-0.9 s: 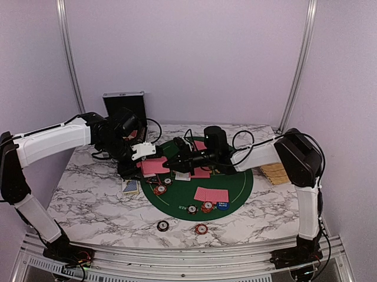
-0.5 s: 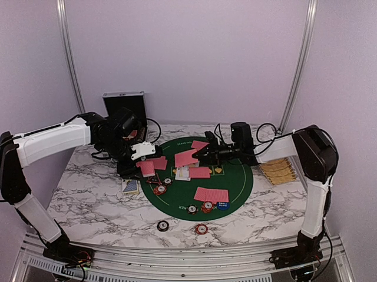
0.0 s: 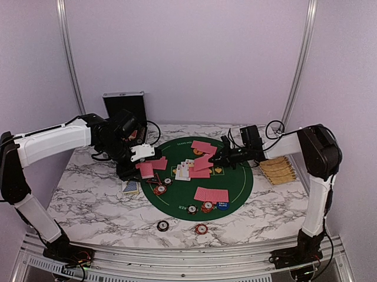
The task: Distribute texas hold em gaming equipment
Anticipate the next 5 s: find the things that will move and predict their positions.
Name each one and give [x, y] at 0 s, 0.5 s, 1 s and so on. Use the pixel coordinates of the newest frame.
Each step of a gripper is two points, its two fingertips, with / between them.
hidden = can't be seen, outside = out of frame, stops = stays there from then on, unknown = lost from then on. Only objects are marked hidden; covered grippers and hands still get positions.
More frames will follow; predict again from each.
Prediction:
red-backed playing card: [203, 162] [203, 169] [204, 173] stops
red-backed card deck: [146, 170] [146, 170] [143, 172] [129, 173] [111, 172] [110, 173] [111, 180] stops
robot's left gripper: [139, 166]/[141, 181] [139, 166]/[140, 181] [137, 168]/[139, 182] [123, 171]/[128, 184] [103, 173]/[112, 183] [102, 173]/[113, 181] [108, 179]/[119, 184] [105, 177]/[123, 185] [101, 170]/[118, 177] [89, 150]/[107, 153] [86, 155]/[104, 157]
robot's right gripper: [209, 161]/[209, 161] [209, 168]/[209, 168] [209, 174]/[210, 175] [209, 170]/[217, 174] [216, 160]/[228, 164] [218, 164]/[231, 168] [219, 160]/[234, 165] [219, 161]/[237, 167] [223, 155]/[242, 161] [267, 152]/[289, 157] [287, 162]/[308, 169]

